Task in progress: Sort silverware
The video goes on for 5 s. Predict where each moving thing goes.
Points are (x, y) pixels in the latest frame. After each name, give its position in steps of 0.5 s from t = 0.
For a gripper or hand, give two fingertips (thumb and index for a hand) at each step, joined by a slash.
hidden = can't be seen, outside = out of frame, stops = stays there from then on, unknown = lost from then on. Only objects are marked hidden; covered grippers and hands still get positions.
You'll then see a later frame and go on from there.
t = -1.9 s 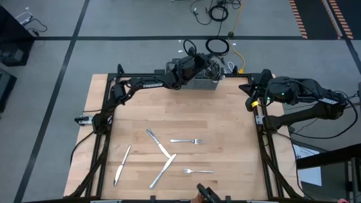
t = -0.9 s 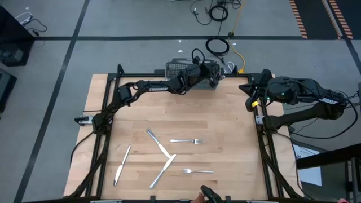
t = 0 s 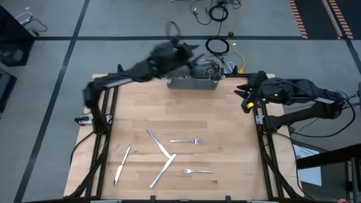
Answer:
silver fork: (187, 141) (187, 141) (187, 141) (187, 141) (187, 141) (184, 140) (182, 138) (181, 132) (184, 114) (192, 89) (200, 72)
robot's left gripper: (200, 44)/(205, 52) (148, 67)/(151, 74) (144, 102)/(147, 108) (146, 120)/(148, 125) (146, 119)/(148, 125) (145, 117)/(148, 123) (144, 115)/(147, 121) (146, 116)/(149, 122) (147, 116)/(150, 122) (148, 113)/(151, 118) (147, 110)/(151, 116)
robot's right gripper: (234, 91)/(236, 88) (215, 108)/(217, 106) (210, 130)/(212, 128) (203, 144)/(209, 141) (199, 143)/(204, 141) (199, 142)/(202, 142) (198, 139)/(198, 139) (196, 131)/(196, 131) (196, 116)/(196, 116) (199, 85)/(199, 85) (206, 54)/(206, 54)

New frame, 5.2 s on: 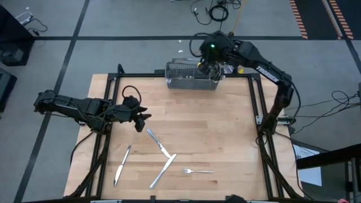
silver fork: (203, 68) (193, 69) (190, 71) (187, 71) (184, 73) hidden hidden hidden (178, 77) stops
hand on the right: outside outside (212, 202)/(217, 196) (207, 202)/(212, 192) (200, 202)/(204, 193) (193, 202)/(195, 193) (190, 202)/(192, 191) (190, 202)/(191, 190) outside outside outside
robot's left gripper: (148, 110)/(151, 115) (148, 108)/(152, 113) (147, 106)/(151, 111) (147, 104)/(151, 109) (147, 104)/(151, 109) (147, 104)/(151, 109) (147, 104)/(151, 109) (148, 107)/(151, 112) (153, 120)/(153, 127) (153, 129)/(152, 136) (156, 133)/(153, 139)
robot's right gripper: (205, 53)/(205, 53) (196, 55)/(196, 55) (194, 57)/(194, 57) (191, 53)/(191, 53) (185, 61)/(185, 61) (182, 67)/(182, 67) (179, 71)/(178, 68) (179, 59)/(178, 52) (204, 70)/(206, 61) (210, 88)/(210, 80) (210, 88)/(210, 80)

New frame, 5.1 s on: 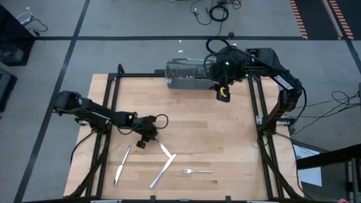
silver table knife: (160, 143) (170, 134) (171, 126) (171, 126) (171, 126) (171, 126) (171, 126) (173, 127) stops
robot's left gripper: (157, 134)/(154, 140) (163, 133)/(163, 134) (166, 126)/(166, 126) (165, 122)/(165, 122) (156, 125)/(156, 125) (154, 126)/(154, 126) (155, 126)/(155, 126) (156, 128)/(156, 128) stops
robot's right gripper: (209, 88)/(210, 80) (210, 87)/(211, 79) (211, 88)/(212, 81) (195, 122)/(196, 118) (193, 121)/(194, 117) (193, 119)/(194, 115) (192, 119)/(194, 115) (194, 116)/(196, 113) (191, 121)/(197, 120) (191, 124)/(197, 124) (188, 124)/(193, 124)

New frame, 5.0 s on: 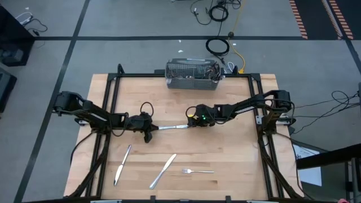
silver table knife: (175, 127) (175, 127) (175, 126) (174, 126) (173, 126) (171, 126) (169, 125) (168, 126) (167, 133) stops
robot's left gripper: (157, 129)/(157, 129) (157, 128)/(157, 128) (158, 127)/(158, 127) (158, 126)/(158, 126) (159, 127)/(159, 127) (161, 126)/(162, 128) (164, 123)/(166, 128) (167, 123)/(168, 125) (173, 129)/(173, 129) stops
robot's right gripper: (188, 124)/(193, 124) (187, 124)/(193, 124) (187, 126)/(192, 126) (187, 126)/(191, 126) (188, 124)/(188, 124) (187, 124)/(187, 124) (183, 122)/(183, 122) stops

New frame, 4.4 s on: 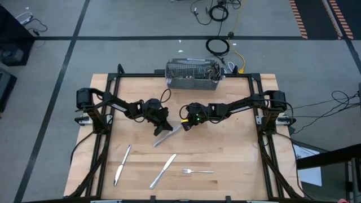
silver table knife: (168, 135) (168, 134) (168, 134) (167, 132) (170, 122) (173, 118) (174, 113) stops
robot's left gripper: (173, 129)/(173, 130) (173, 129)/(173, 129) (173, 127)/(173, 130) (174, 129)/(174, 129) (176, 125)/(176, 125) (174, 122)/(174, 122) (167, 99)/(167, 102) (160, 103)/(160, 103) (159, 106)/(159, 107) (161, 103)/(161, 103) (160, 103)/(160, 103)
robot's right gripper: (182, 121)/(182, 121) (182, 121)/(182, 121) (180, 121)/(180, 121) (181, 121)/(181, 121) (177, 118)/(178, 117) (181, 115)/(184, 112) (182, 125)/(184, 122) stops

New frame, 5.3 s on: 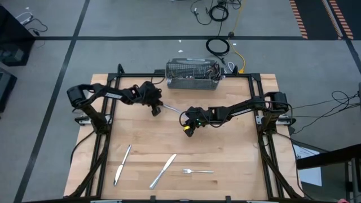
robot's left gripper: (161, 106)/(162, 106) (163, 110)/(163, 110) (163, 110)/(163, 110) (164, 111)/(164, 111) (166, 112)/(166, 112) (166, 112)/(166, 112) (166, 111)/(166, 111) (168, 111)/(168, 111) (169, 110)/(170, 110) (176, 106)/(177, 110) (176, 104)/(176, 108)
robot's right gripper: (182, 124)/(184, 122) (197, 109)/(200, 107) (199, 113)/(206, 113) (193, 108)/(201, 110) (195, 113)/(202, 114) (194, 114)/(201, 116) (192, 112)/(199, 114) (195, 113)/(197, 113) (194, 112)/(194, 112) (193, 112)/(193, 112) (190, 111)/(190, 111)

